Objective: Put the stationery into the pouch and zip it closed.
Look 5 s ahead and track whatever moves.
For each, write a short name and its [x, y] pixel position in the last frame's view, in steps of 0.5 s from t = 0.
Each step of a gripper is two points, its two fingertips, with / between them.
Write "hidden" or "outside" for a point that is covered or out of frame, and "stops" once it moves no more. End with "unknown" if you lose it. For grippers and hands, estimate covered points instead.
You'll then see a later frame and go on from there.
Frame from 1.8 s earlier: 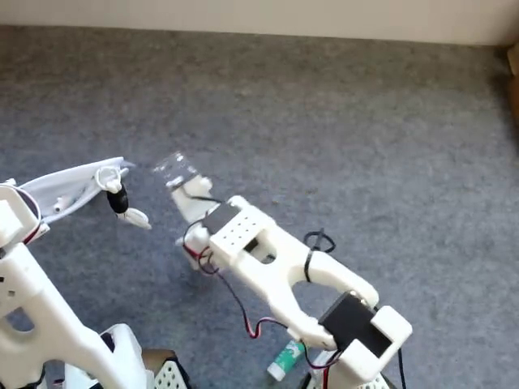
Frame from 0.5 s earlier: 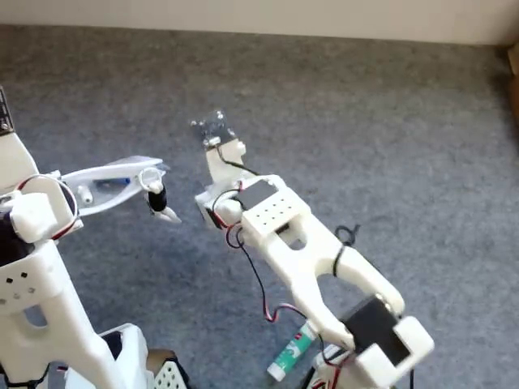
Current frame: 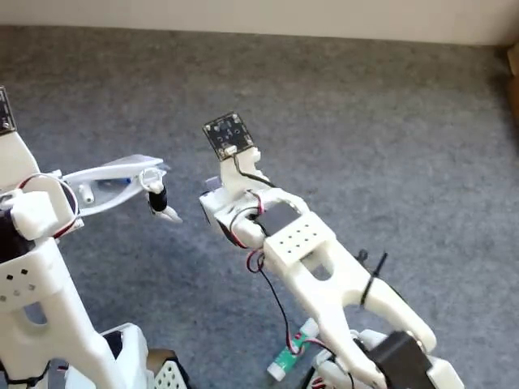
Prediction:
pale lavender eraser: [216, 189] [215, 185] [208, 183] [212, 167] [134, 177] [100, 168] [98, 169] [103, 168] [110, 168] [139, 187] hidden
right gripper: [204, 194]/[225, 186] [203, 185]/[223, 177] [195, 180]/[216, 172] [198, 163]/[221, 156] [116, 177]/[141, 156] [82, 165]/[107, 150] [82, 166]/[104, 153] [84, 165]/[106, 150] [81, 163]/[104, 143] [90, 160]/[126, 128] [133, 122]/[170, 98]

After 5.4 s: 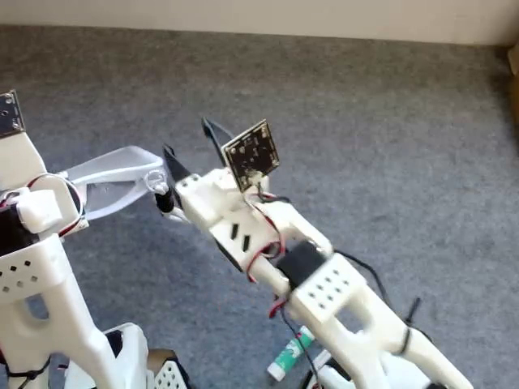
green and white glue stick: [293, 351] [293, 351] [293, 351] [293, 351] [288, 346] [287, 341] [287, 337] [290, 338] [289, 336] [286, 332] [284, 318]
right gripper: [165, 144]/[203, 118] [242, 261]/[277, 235] [280, 320]/[307, 295] [291, 340]/[308, 313] [290, 349]/[303, 321] [287, 350]/[299, 320] [287, 346]/[298, 317] [288, 348]/[297, 321] [292, 345]/[288, 325] [290, 341]/[282, 323] [282, 328]/[284, 309]

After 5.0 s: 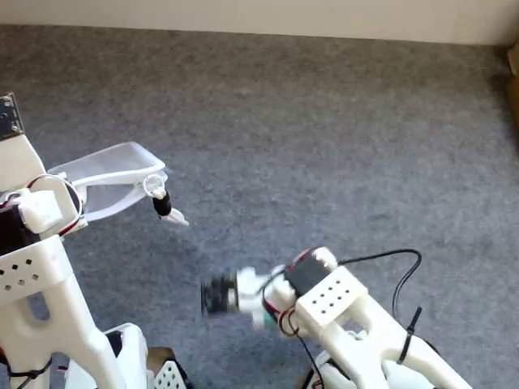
green and white glue stick: [284, 318] [279, 287] [281, 269] [279, 267] [280, 271] [277, 267] [269, 246] [245, 215] [231, 210] [218, 205] [197, 198]
right gripper: [282, 328]/[284, 309] [272, 294]/[285, 280] [272, 273]/[286, 261] [268, 270]/[282, 258] [270, 275]/[284, 262] [266, 269]/[281, 257] [257, 246]/[273, 236] [233, 212]/[251, 204] [220, 203]/[239, 198] [206, 195]/[228, 193] [185, 188]/[208, 185]

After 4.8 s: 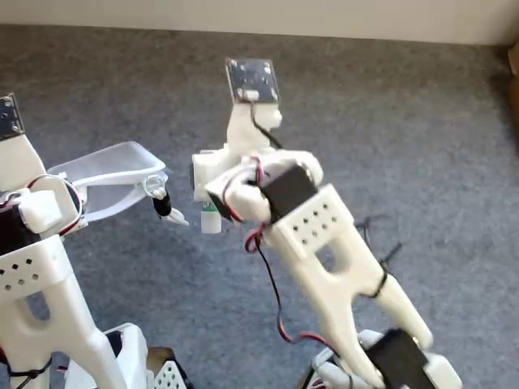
green and white glue stick: [210, 202] [178, 192] [146, 181] [114, 171] [113, 180] [115, 192] hidden hidden hidden hidden hidden
right gripper: [199, 190]/[221, 190] [164, 183]/[188, 179] [130, 176]/[156, 168] [96, 169]/[124, 157] [91, 176]/[116, 157] [86, 184]/[108, 154] [97, 169]/[121, 140] [127, 158]/[152, 133] [152, 183]/[178, 162] [152, 195]/[177, 176] [152, 207]/[176, 190]

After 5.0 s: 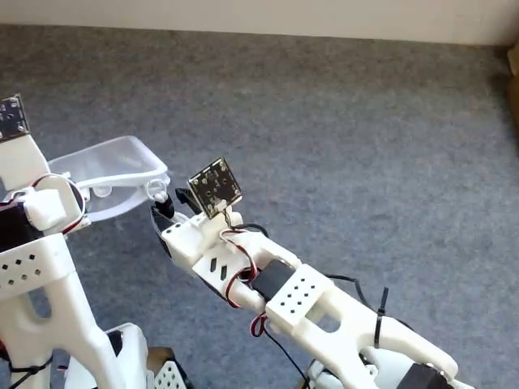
translucent zipper pouch: [109, 177] [109, 177] [109, 177] [109, 177] [109, 177] [109, 177] [126, 175] [149, 161] [185, 146] [218, 155] [236, 155]
left gripper: [73, 188]/[78, 193] [73, 188]/[78, 193] [73, 188]/[78, 193] [73, 188]/[78, 193] [74, 189]/[78, 194] [74, 190]/[79, 194] [81, 187]/[87, 190] [113, 174]/[119, 177] [159, 166]/[165, 168] [185, 168]/[191, 171] [190, 173]/[196, 177]
right gripper: [152, 207]/[176, 190] [154, 212]/[178, 194] [154, 213]/[178, 195] [152, 210]/[175, 192] [148, 205]/[171, 187] [144, 203]/[162, 192] [166, 226]/[181, 216] [179, 240]/[192, 230] [186, 238]/[199, 229] [192, 228]/[205, 220] [213, 209]/[227, 202]

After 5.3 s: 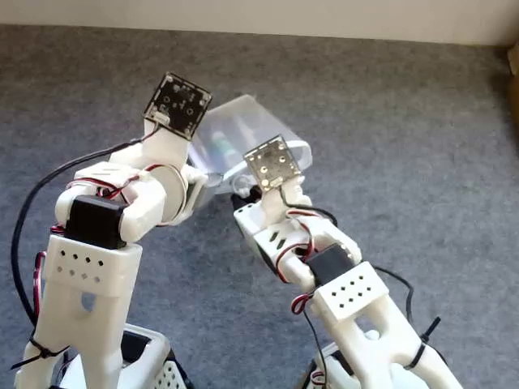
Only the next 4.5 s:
translucent zipper pouch: [242, 146] [245, 145] [247, 144] [249, 143] [249, 142] [248, 141] [247, 139] [248, 139] [251, 140] [254, 140]
left gripper: [190, 177]/[195, 182] [200, 172]/[206, 178] [211, 167]/[216, 173] [221, 163]/[225, 170] [229, 165]/[233, 172] [233, 168]/[237, 175] [234, 167]/[238, 175] [235, 167]/[239, 175] [239, 168]/[243, 177] [241, 169]/[245, 177]
right gripper: [232, 195]/[247, 188] [238, 191]/[253, 183] [245, 187]/[260, 178] [250, 183]/[264, 174] [250, 183]/[264, 174] [250, 177]/[266, 170] [256, 162]/[272, 156] [264, 155]/[281, 150] [285, 143]/[303, 138] [302, 133]/[321, 130]

